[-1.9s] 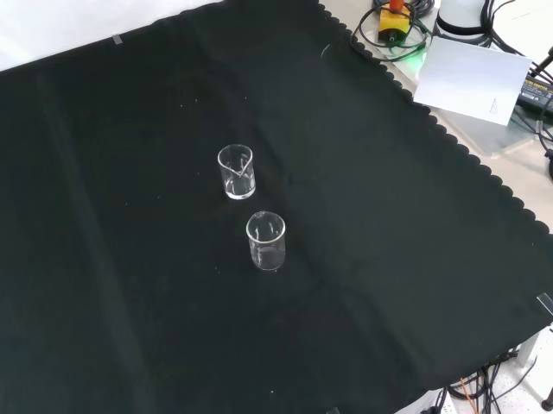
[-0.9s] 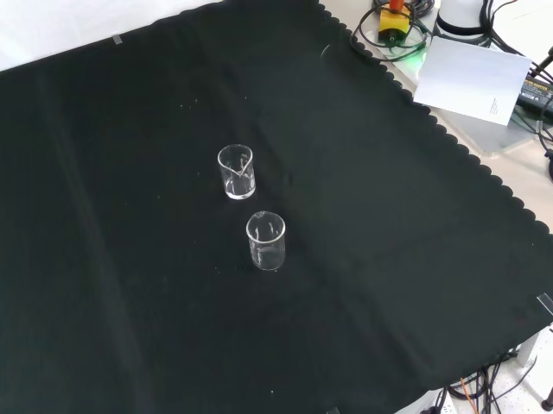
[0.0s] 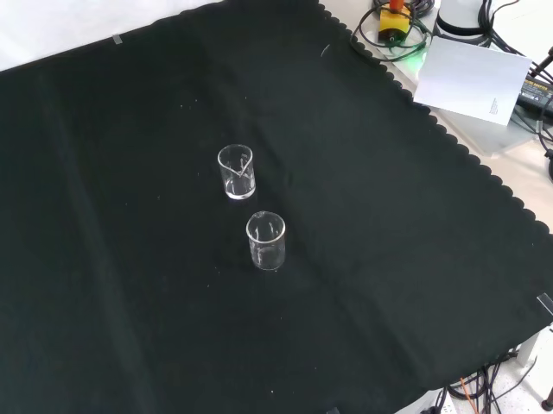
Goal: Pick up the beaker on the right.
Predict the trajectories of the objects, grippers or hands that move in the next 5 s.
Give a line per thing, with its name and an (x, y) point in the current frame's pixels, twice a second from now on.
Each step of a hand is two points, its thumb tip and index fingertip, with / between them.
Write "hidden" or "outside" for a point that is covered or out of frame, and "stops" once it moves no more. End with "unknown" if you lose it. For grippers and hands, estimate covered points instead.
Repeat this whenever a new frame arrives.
white robot hand: outside (245, 23)/(204, 22) (244, 52)/(200, 49) (241, 67)/(192, 60) (260, 108)/(205, 108) (270, 125)/(209, 129) (269, 133)/(205, 135) (265, 145)/(201, 145) (261, 155)/(198, 156) (260, 162)/(198, 163) (257, 166)/(196, 167)

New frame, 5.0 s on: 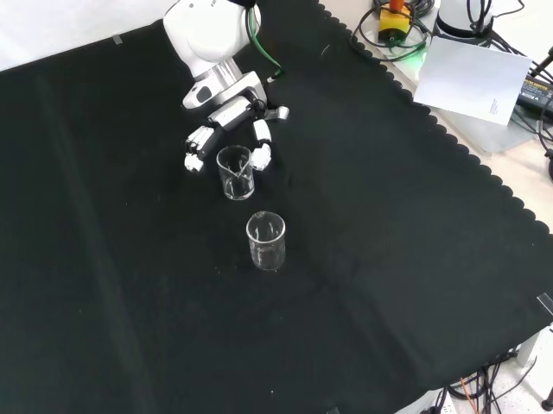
clear glass beaker: (236, 173) (235, 173) (235, 173) (235, 173) (235, 173) (236, 173) (237, 172) (238, 170) (240, 167) (239, 159) (237, 151)
white robot hand: (257, 166)/(196, 167) (258, 169)/(198, 174) (262, 170)/(200, 176) (263, 171)/(201, 176) (262, 172)/(201, 174) (259, 174)/(202, 176) (258, 174)/(206, 176) (259, 173)/(212, 175) (261, 171)/(219, 173) (259, 163)/(218, 164) (259, 155)/(217, 159)

